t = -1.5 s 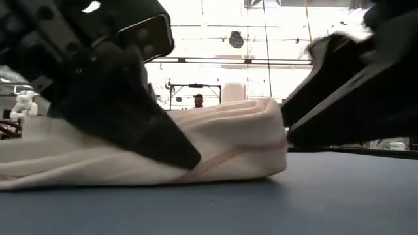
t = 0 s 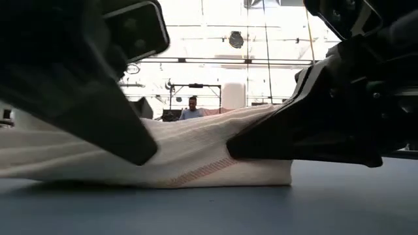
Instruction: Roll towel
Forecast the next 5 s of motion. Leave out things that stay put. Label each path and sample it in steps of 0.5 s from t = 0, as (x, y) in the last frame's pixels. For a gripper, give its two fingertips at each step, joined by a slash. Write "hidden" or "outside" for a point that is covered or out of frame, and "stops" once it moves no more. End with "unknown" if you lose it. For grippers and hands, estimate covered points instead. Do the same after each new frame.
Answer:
white towel with red stripes: (137, 149) (133, 147) (129, 144) (129, 147) (133, 152) (136, 157) (137, 158) (137, 161) (136, 163) (132, 160) (129, 158)
robot's left gripper: (160, 196)/(125, 178) (91, 138)/(26, 147) (95, 129)/(28, 156) (93, 145)/(34, 184) (81, 134)/(78, 135) (71, 157)/(69, 157) (59, 174)/(58, 173) (65, 176)/(64, 175) (67, 177)/(63, 173) (87, 101)/(60, 76) (94, 91)/outside
robot's right gripper: (230, 145)/(231, 144) (222, 136)/(222, 136) (220, 142)/(220, 142) (219, 144)/(219, 144) (224, 150)/(225, 150) (225, 165)/(226, 165) (283, 88)/(266, 80) (231, 157)/(226, 132) (224, 202)/(229, 187) (232, 205)/(234, 200) (232, 206)/(235, 203)

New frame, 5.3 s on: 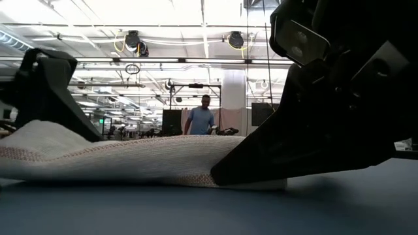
white towel with red stripes: (129, 159) (131, 160) (136, 158) (142, 158) (144, 159) (144, 158) (141, 156) (138, 155) stops
robot's left gripper: (106, 143)/(8, 195) (107, 178)/(63, 203) (84, 187)/(80, 187) (73, 196)/(65, 195) (71, 197)/(63, 195) (73, 195)/(65, 194) (76, 188)/(45, 181) (97, 23)/outside (74, 111)/outside (86, 153)/outside (74, 92)/outside
robot's right gripper: (231, 208)/(234, 205) (231, 208)/(234, 206) (236, 185)/(237, 181) (280, 111)/(271, 110) (229, 188)/(231, 171) (237, 190)/(238, 176) (238, 199)/(238, 198) (241, 208)/(241, 207) (234, 207)/(234, 207) stops

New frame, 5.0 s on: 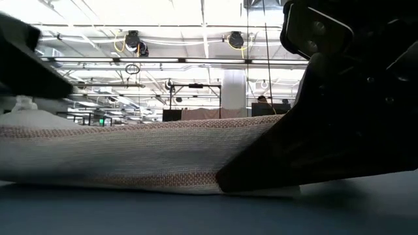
white towel with red stripes: (136, 155) (136, 156) (136, 158) (142, 157) (146, 159) (149, 161) (146, 161) (138, 156) (129, 148) (127, 144) (132, 145)
robot's left gripper: (74, 92)/outside (63, 126)/outside (74, 162)/outside (82, 189)/(67, 195) (70, 186)/(63, 183) (82, 196)/(79, 193) (76, 201)/(73, 198) (75, 172)/(56, 167) (60, 60)/outside (90, 123)/(23, 156) (107, 159)/(69, 188)
robot's right gripper: (232, 206)/(233, 205) (231, 204)/(232, 204) (231, 204)/(232, 204) (241, 200)/(242, 195) (303, 84)/(280, 86) (235, 145)/(236, 133) (213, 189)/(219, 179) (210, 207)/(212, 206) (205, 205)/(207, 205) (201, 197)/(203, 198) (200, 194)/(203, 195)

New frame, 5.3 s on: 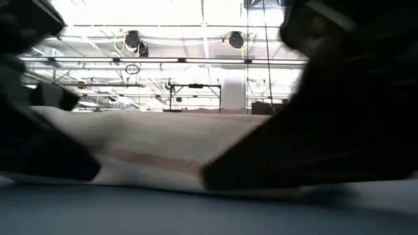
white towel with red stripes: (138, 149) (151, 153) (153, 156) (153, 160) (151, 160) (140, 156) (130, 155) (125, 154) (125, 160) (129, 161) (128, 158)
robot's left gripper: (98, 178)/(95, 180) (88, 216)/(86, 216) (83, 221)/(80, 220) (82, 221)/(76, 221) (80, 221)/(74, 222) (67, 218)/(47, 223) (70, 91)/(1, 78) (96, 97)/(17, 136) (98, 156)/(46, 194) (83, 186)/(72, 194) (76, 189)/(67, 194)
robot's right gripper: (218, 194)/(223, 193) (294, 36)/(270, 59) (226, 143)/(230, 133) (221, 166)/(228, 152) (219, 181)/(229, 163) (212, 197)/(222, 194) (213, 205)/(218, 206) (196, 193)/(201, 196) (192, 190)/(198, 193) (236, 114)/(233, 121) (194, 152)/(212, 121)

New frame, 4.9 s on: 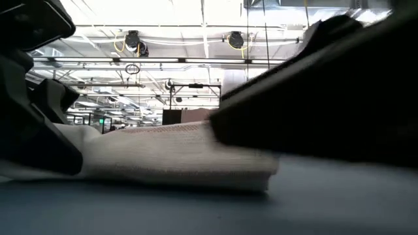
white towel with red stripes: (128, 157) (128, 159) (126, 160) (123, 160) (116, 158) (105, 151) (101, 145) (103, 144) (109, 146) (136, 156) (164, 155)
robot's left gripper: (76, 190)/(67, 195) (65, 197)/(55, 201) (62, 199)/(48, 206) (58, 205)/(44, 213) (55, 198)/(36, 207) (60, 103)/outside (65, 107)/outside (67, 132)/outside (60, 168)/(53, 171) (106, 155)/(102, 154) (125, 170)/(123, 169)
robot's right gripper: (216, 125)/(224, 106) (178, 160)/(202, 136) (168, 186)/(194, 165) (171, 179)/(196, 159) (171, 192)/(186, 190) (159, 204)/(171, 206) (149, 171)/(162, 180) (142, 165)/(156, 178) (158, 166)/(180, 180) (224, 74)/(221, 86) (217, 157)/(222, 130)

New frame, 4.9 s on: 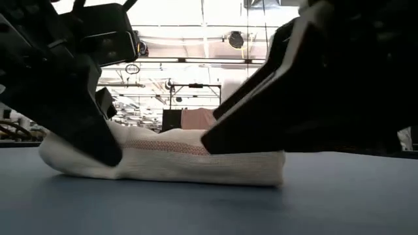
white towel with red stripes: (163, 155) (167, 155) (168, 153) (169, 147) (155, 146) (164, 148) (173, 150) (180, 151) (180, 151) (181, 151) (170, 149)
robot's left gripper: (124, 169)/(121, 167) (128, 172)/(126, 170) (128, 172)/(126, 171) (139, 113)/(129, 106) (111, 101)/(75, 120) (132, 143)/(109, 170) (127, 182)/(114, 194) (131, 171)/(124, 174) (142, 174)/(137, 173) (154, 155)/(146, 153) (144, 97)/(121, 96)
robot's right gripper: (210, 141)/(219, 118) (214, 174)/(220, 151) (217, 202)/(222, 185) (223, 211)/(226, 208) (216, 217)/(221, 215) (215, 218)/(220, 217) (253, 168)/(251, 162) (284, 77)/(264, 72) (246, 178)/(248, 150) (242, 189)/(245, 179) (241, 205)/(242, 204)

